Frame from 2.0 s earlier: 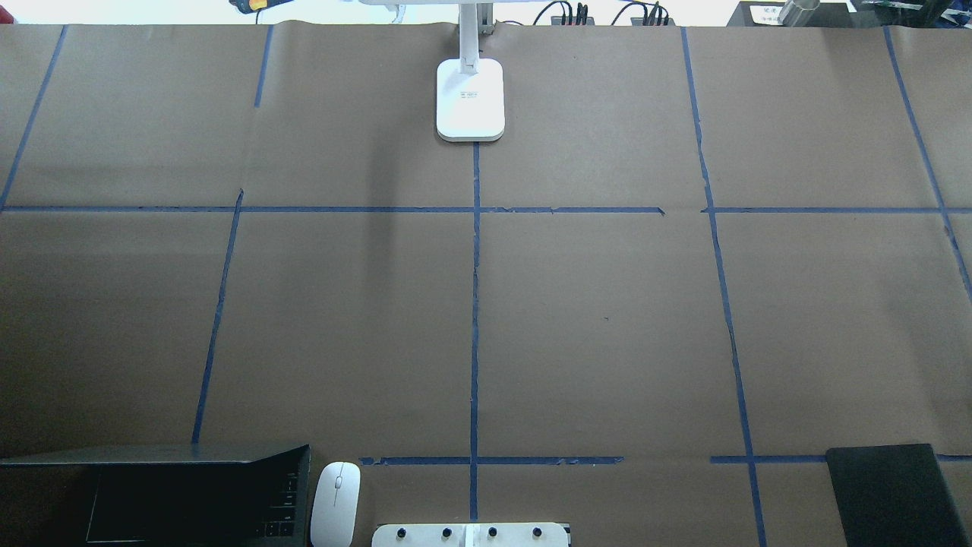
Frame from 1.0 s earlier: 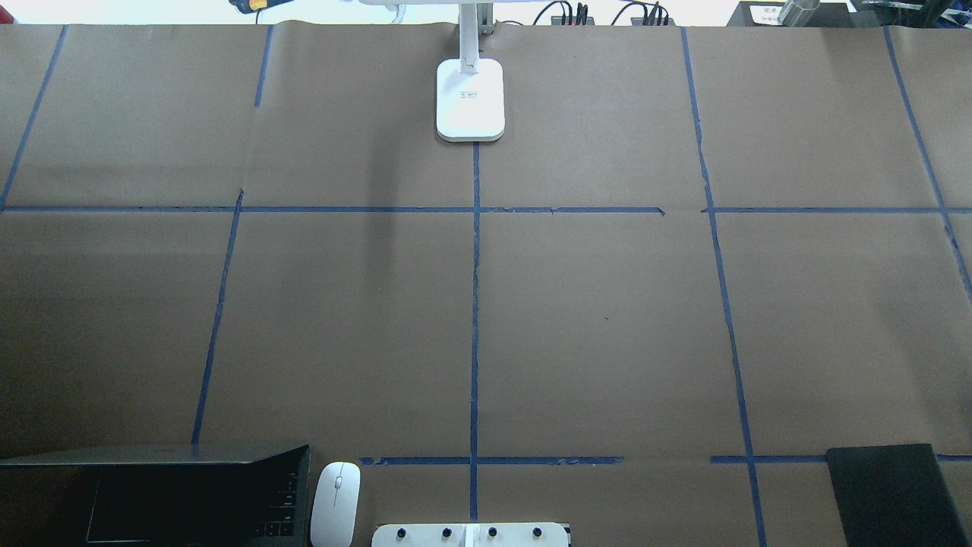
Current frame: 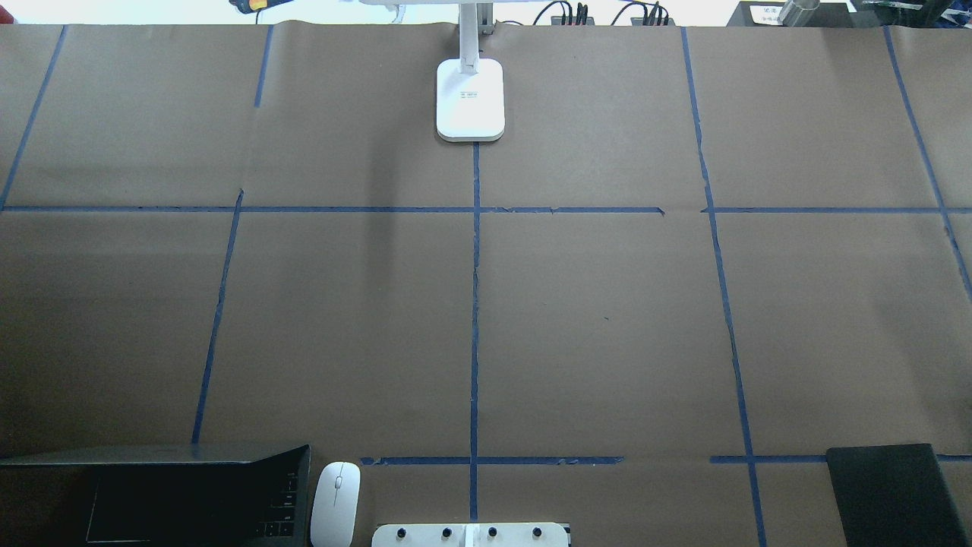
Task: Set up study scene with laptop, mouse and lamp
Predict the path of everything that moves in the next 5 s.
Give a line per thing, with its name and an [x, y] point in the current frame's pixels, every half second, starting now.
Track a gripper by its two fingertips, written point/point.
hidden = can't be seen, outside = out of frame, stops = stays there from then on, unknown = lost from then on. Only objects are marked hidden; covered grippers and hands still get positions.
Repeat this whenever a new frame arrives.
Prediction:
open gray laptop: [176, 504] [176, 504] [176, 504] [176, 504] [176, 504] [176, 504] [176, 504] [181, 470] [189, 419] [234, 328] [336, 228]
robot's left gripper: outside outside/[4, 250] [32, 333]/[106, 302] [75, 437]/[143, 373] [93, 487]/[140, 406] [92, 497]/[130, 417] [95, 493]/[128, 424] [101, 448]/[103, 443] [55, 361]/[57, 357] [167, 235]/[168, 232] [309, 135]/[310, 132]

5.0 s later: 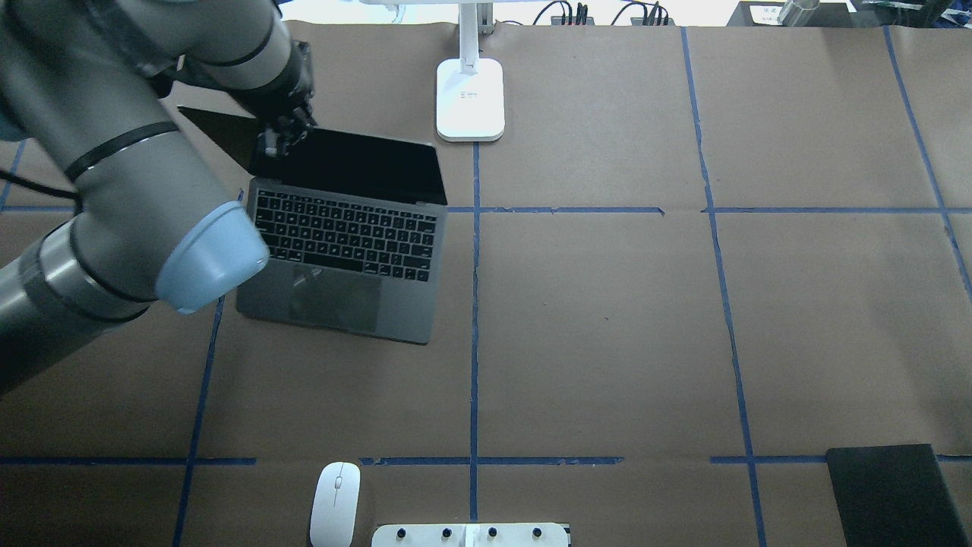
open gray laptop: [336, 228] [430, 205] stops
robot's left gripper: [309, 135]/[310, 132] [411, 115]/[411, 112] [430, 126]/[430, 123] [429, 130]/[428, 119] [429, 139]/[436, 81] [388, 148]/[405, 78] [345, 171]/[370, 97] [340, 172]/[365, 98] [338, 174]/[362, 100] stops
robot's right gripper: outside outside outside outside outside outside outside outside outside [918, 425]/[969, 430] [896, 446]/[945, 451]

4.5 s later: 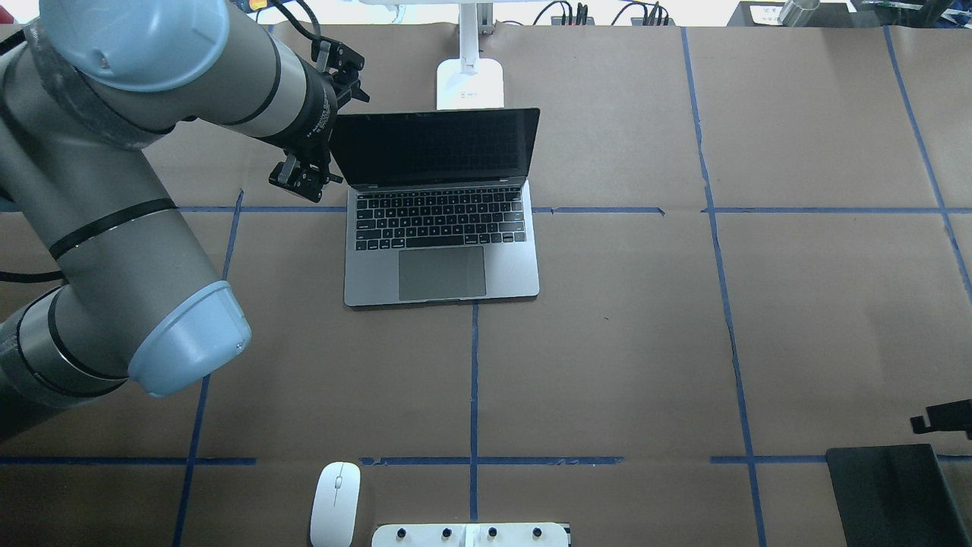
black mouse pad: [896, 500] [896, 500] [896, 500] [882, 500] [821, 481] [720, 421] [600, 340] [623, 258] [647, 217] [644, 210] [646, 208]
robot's right gripper: [918, 425]/[969, 430] [896, 446]/[945, 451] [901, 457]/[940, 461] [892, 454]/[905, 455] [845, 432]/[846, 432] [710, 380]/[711, 380] [619, 290]/[620, 291] [650, 205]/[651, 205] [666, 174]/[667, 174] [635, 157]/[646, 158] [620, 144]/[665, 150]

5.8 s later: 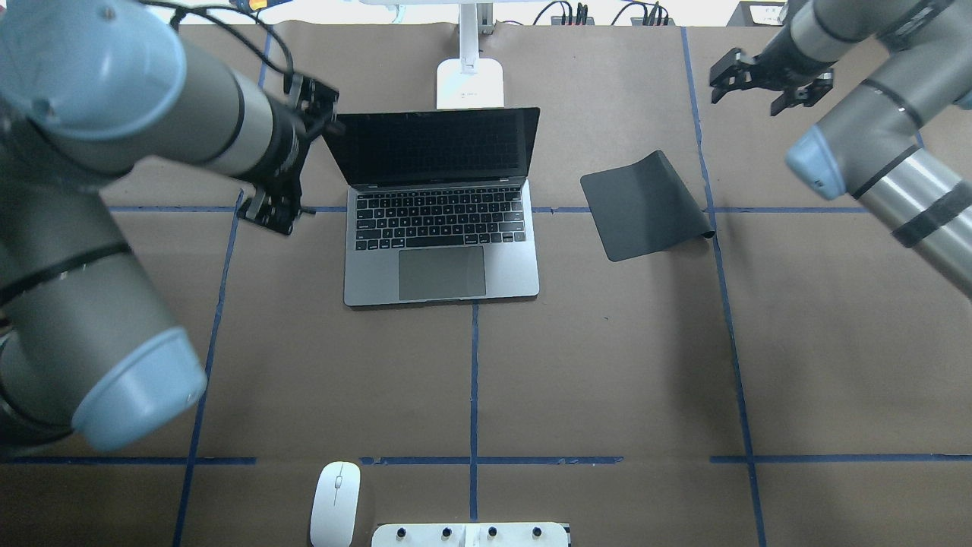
white computer mouse: [336, 504] [336, 504] [336, 504] [336, 504] [336, 504] [336, 504] [336, 504] [336, 503] [335, 489] [391, 425] [504, 341]
robot's left gripper: [310, 211]/[337, 139] [290, 358]/[344, 306] [258, 483]/[330, 467] [283, 505]/[351, 512] [313, 500]/[374, 510] [311, 499]/[371, 509] [312, 499]/[366, 508] [316, 498]/[361, 506] [312, 488]/[354, 494] [365, 425]/[408, 432] [480, 339]/[521, 344]
robot's right gripper: [718, 101]/[772, 111] [781, 84]/[835, 99] [804, 97]/[857, 113] [803, 102]/[856, 118] [800, 102]/[853, 118] [795, 107]/[848, 122] [793, 109]/[846, 123] [791, 107]/[844, 121] [788, 104]/[842, 119] stops

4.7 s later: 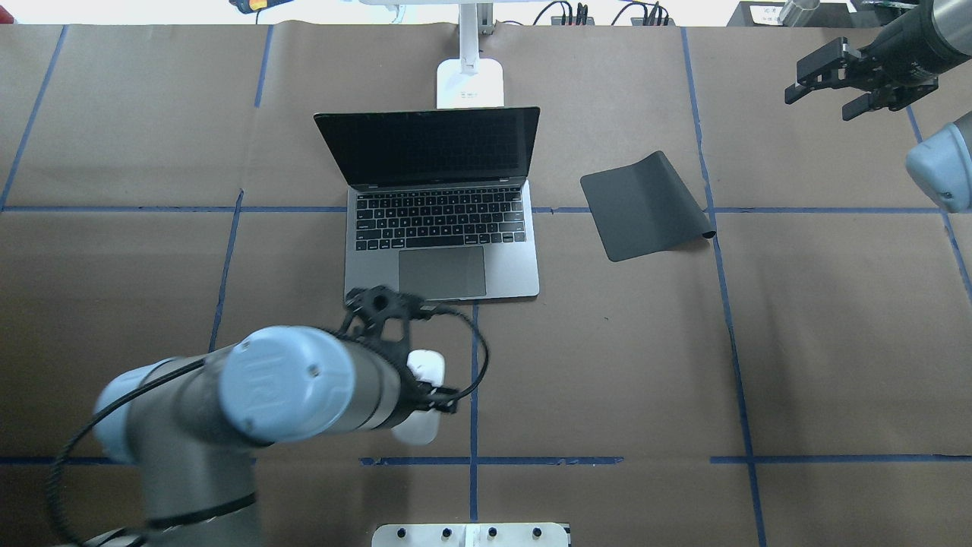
white computer mouse: [419, 397] [547, 313] [627, 239] [640, 219] [649, 207] stops
robot's left gripper: [399, 393]/[441, 400] [525, 309]/[565, 312] [606, 234]/[645, 233] [631, 195]/[670, 193] [629, 186]/[678, 183] [631, 179]/[691, 174] [612, 166]/[674, 156] [527, 193]/[588, 185] [374, 210]/[433, 211] [151, 199]/[199, 216] outside
robot's right gripper: [788, 99]/[842, 113] [789, 97]/[843, 111] [789, 97]/[843, 112] [793, 101]/[847, 115] [802, 111]/[856, 125] [806, 116]/[861, 130] [817, 113]/[872, 129] [838, 102]/[893, 120] [845, 101]/[900, 119] [916, 120]/[969, 137] outside

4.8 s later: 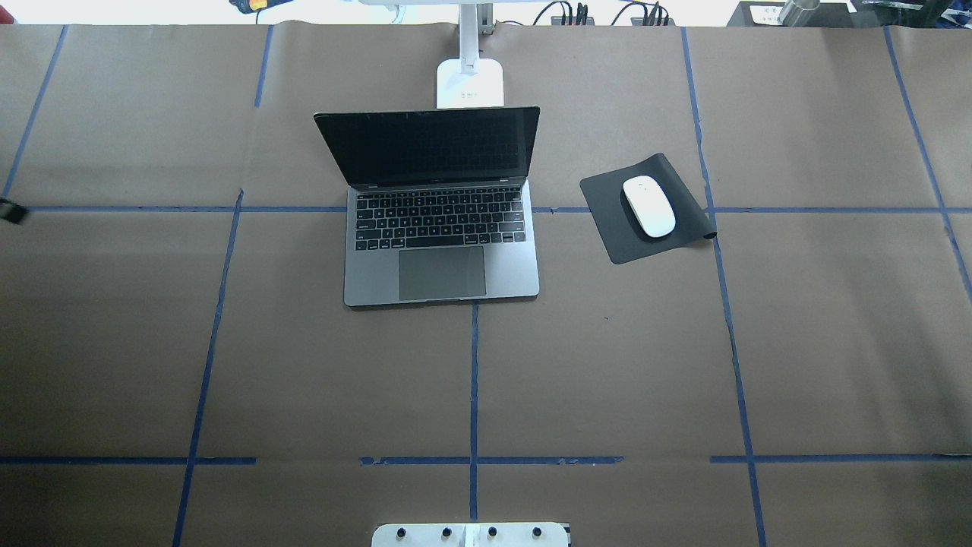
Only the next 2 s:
robot's left gripper: outside/[23, 217] outside outside outside outside

